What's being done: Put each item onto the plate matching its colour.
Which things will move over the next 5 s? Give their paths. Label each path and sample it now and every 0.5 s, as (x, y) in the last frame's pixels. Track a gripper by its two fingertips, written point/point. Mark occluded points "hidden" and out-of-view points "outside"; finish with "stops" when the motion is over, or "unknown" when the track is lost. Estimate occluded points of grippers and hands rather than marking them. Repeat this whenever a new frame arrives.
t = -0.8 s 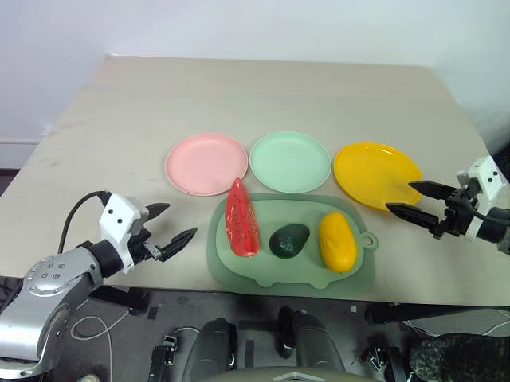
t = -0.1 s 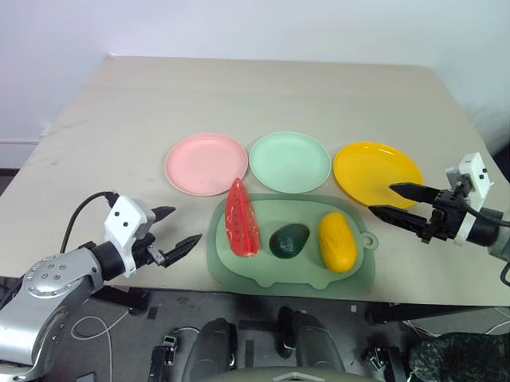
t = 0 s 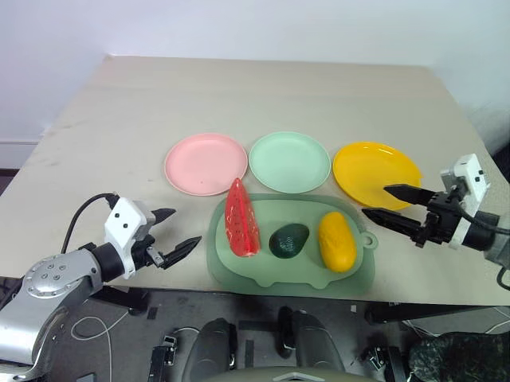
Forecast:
yellow mango: (337, 241) (337, 241) (338, 240) (352, 206) (371, 170) (376, 169) stops
dark green avocado: (288, 240) (288, 240) (288, 240) (288, 240) (288, 240) (288, 240) (288, 240) (288, 240) (288, 240) (285, 200) (283, 163)
left gripper: (176, 210)/(202, 236) (177, 209)/(203, 235) (179, 208)/(204, 233) (175, 201)/(202, 224) (169, 186)/(199, 208) (171, 178)/(201, 199) (181, 186)/(208, 211) (188, 197)/(214, 225) (189, 197)/(214, 226) (180, 186)/(210, 208) (184, 174)/(218, 189)
right gripper: (383, 187)/(361, 209) (368, 201)/(344, 223) (353, 215)/(326, 236) (360, 192)/(329, 212) (377, 158)/(349, 177) (357, 160)/(339, 194) (315, 190)/(316, 233) (279, 223)/(296, 264) (269, 227)/(287, 262) (275, 184)/(279, 219) (280, 143)/(276, 176)

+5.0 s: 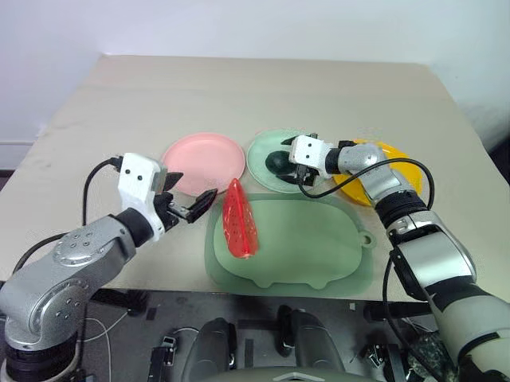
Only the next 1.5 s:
dark green avocado: (283, 163) (292, 172) (299, 177) (299, 178)
red watermelon slice: (241, 220) (239, 220) (237, 196) (205, 165)
left gripper: (184, 174)/(218, 189) (222, 204)/(256, 209) (223, 189)/(253, 192) (190, 159)/(219, 157)
right gripper: (280, 143)/(276, 176) (308, 127)/(296, 165) (315, 146)/(300, 183) (306, 169)/(290, 205)

